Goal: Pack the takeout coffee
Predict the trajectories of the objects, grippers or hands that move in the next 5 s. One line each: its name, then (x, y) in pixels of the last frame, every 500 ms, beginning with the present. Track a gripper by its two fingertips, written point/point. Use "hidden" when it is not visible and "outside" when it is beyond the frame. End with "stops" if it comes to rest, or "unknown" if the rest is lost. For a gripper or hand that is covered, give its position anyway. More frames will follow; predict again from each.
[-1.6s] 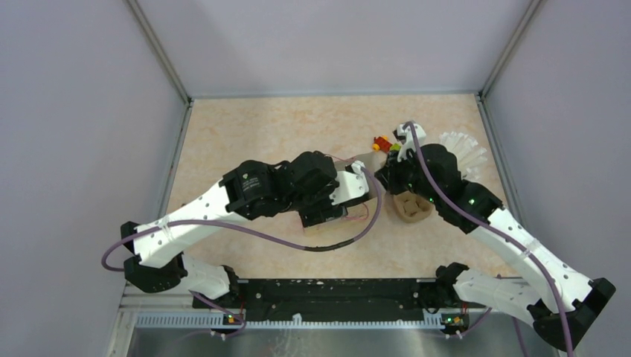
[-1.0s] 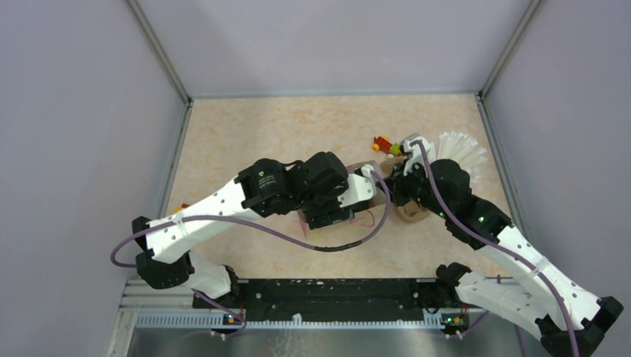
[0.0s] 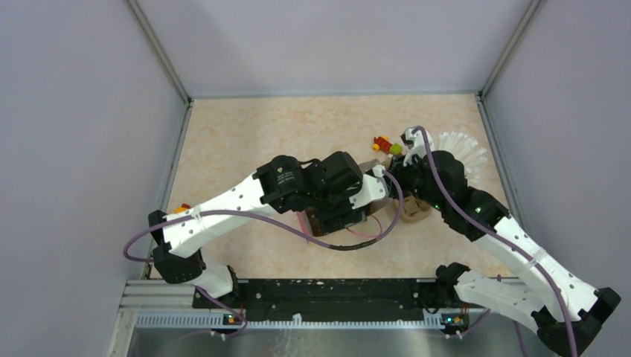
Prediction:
paper bag with pink handles: (343, 201) (344, 202) (346, 203) (347, 204) (353, 206) (355, 200) (356, 199) (357, 202) stops
robot's left gripper: (331, 196)/(339, 225) (326, 188)/(335, 217) (327, 179)/(334, 207) (328, 188)/(336, 216) (331, 197)/(339, 225) (329, 196)/(336, 224) (328, 195)/(334, 223) (323, 197)/(328, 224) stops
robot's right gripper: (377, 177)/(380, 176) (377, 171)/(377, 171) (378, 166)/(378, 166) (383, 179)/(383, 179) (387, 190)/(390, 189) (388, 182)/(390, 181) (387, 171)/(391, 170) (388, 168)/(388, 168) (384, 173)/(390, 172) (387, 179)/(389, 178) (391, 169)/(402, 167)

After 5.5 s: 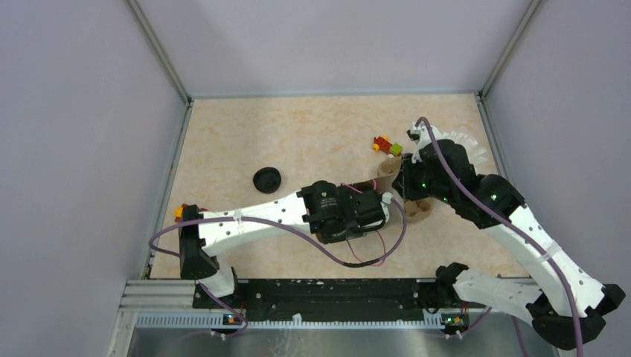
paper bag with pink handles: (357, 205) (357, 206) (355, 206) (351, 206) (346, 205) (344, 207) (346, 209) (345, 212) (344, 212) (343, 211) (339, 210)
robot's right gripper: (394, 183)/(396, 182) (394, 187)/(394, 187) (391, 190)/(391, 190) (394, 193)/(394, 193) (388, 192)/(388, 192) (386, 194)/(386, 194) (387, 196)/(387, 196) (386, 198)/(386, 198) (387, 199)/(392, 198) (390, 203)/(397, 201) (384, 201)/(386, 200)

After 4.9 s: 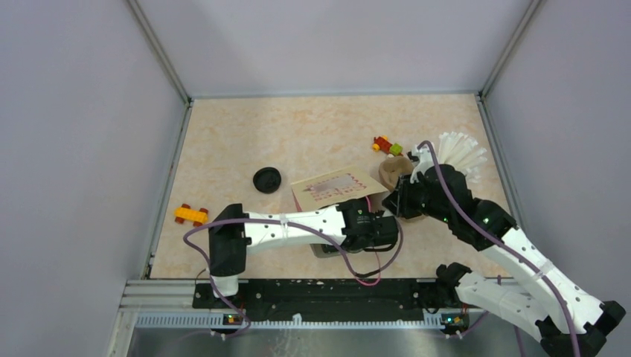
paper bag with pink handles: (339, 210) (335, 210) (336, 207) (334, 205) (341, 201) (342, 194) (343, 186) (343, 178) stops
black coffee cup with white lettering: hidden hidden hidden hidden hidden hidden hidden hidden (304, 153) (271, 164) (267, 196)
robot's left gripper: (317, 207)/(320, 233) (310, 208)/(313, 233) (308, 201)/(310, 226) (309, 199)/(310, 224) (315, 196)/(320, 222) (317, 187)/(325, 214) (318, 172)/(334, 199) (304, 167)/(327, 192) (271, 166)/(300, 184) (248, 162)/(278, 171) (260, 200)/(287, 203)
robot's right gripper: (384, 201)/(388, 200) (380, 204)/(380, 204) (379, 202)/(379, 202) (378, 201)/(378, 201) (376, 186)/(376, 186) (371, 162)/(371, 162) (372, 164)/(372, 164) (375, 158)/(375, 158) (378, 149)/(378, 149) (379, 150)/(379, 150) (382, 155)/(382, 155)

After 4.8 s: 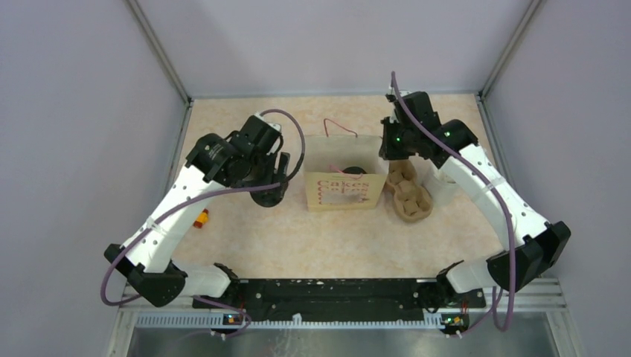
black coffee cup with white lettering: (267, 191) (268, 206) (268, 221) (270, 221) (271, 217) stops
robot's left gripper: (253, 187)/(281, 192) (260, 226)/(286, 226) (256, 220)/(283, 221) (253, 220)/(279, 222) (252, 216)/(281, 218) (250, 203)/(281, 205) (253, 203)/(282, 200) (258, 208)/(285, 205) (258, 203)/(286, 202) (256, 210)/(283, 210) (257, 209)/(285, 208)

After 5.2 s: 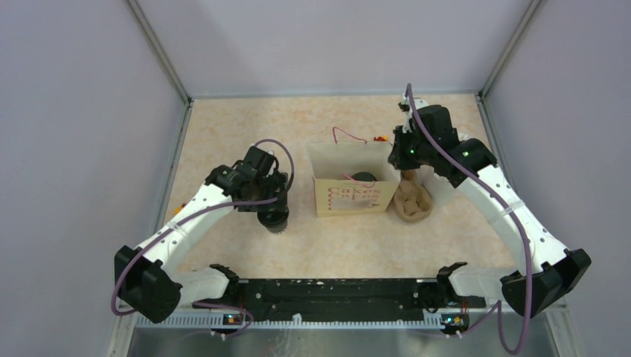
paper bag with pink handles: (353, 178) (353, 179) (353, 179) (353, 180) (352, 180) (351, 180) (351, 184) (352, 188) (350, 194) stops
black lidded coffee cup: (364, 182) (364, 183) (364, 183) (364, 184) (363, 184) (362, 185) (361, 187) (362, 192) (357, 198) stops
black coffee cup with white lettering: (273, 217) (273, 217) (273, 217) (271, 215) (272, 207) (272, 199) (283, 168) (304, 161) (320, 166) (324, 165) (321, 173)
robot's left gripper: (257, 209)/(285, 209) (256, 208)/(285, 208) (259, 209)/(285, 210) (257, 209)/(285, 210) (258, 208)/(283, 209) (256, 192)/(282, 196) (254, 156)/(280, 168) (279, 145)/(299, 164) (304, 157)/(320, 181) (296, 138)/(314, 165) (294, 155)/(309, 183)
robot's right gripper: (390, 158)/(390, 158) (390, 160)/(390, 160) (390, 161)/(390, 161) (390, 161)/(390, 161) (389, 161)/(389, 161) (387, 164)/(387, 164) (387, 167)/(387, 167) (386, 165)/(386, 165) (380, 167)/(380, 167) stops

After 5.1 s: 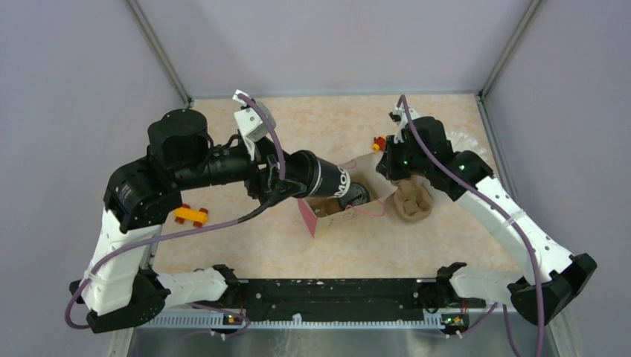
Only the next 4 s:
black coffee cup with white lettering: (319, 177) (319, 192) (322, 191) (327, 198) (330, 203) (330, 203) (330, 204) (327, 201) (325, 199)
robot's left gripper: (292, 157)/(307, 185) (299, 172)/(313, 197) (314, 174)/(329, 201) (318, 178)/(331, 206) (323, 183)/(335, 212) (323, 183)/(335, 212) (324, 181)/(335, 211) (318, 173)/(329, 203) (314, 169)/(325, 199)
robot's right gripper: (377, 168)/(377, 168) (375, 168)/(375, 168) (373, 170)/(373, 170) (374, 170)/(379, 170) (380, 159)/(393, 157) (376, 157)/(387, 155) (379, 156)/(382, 155) (368, 164)/(368, 164) (370, 166)/(377, 163)

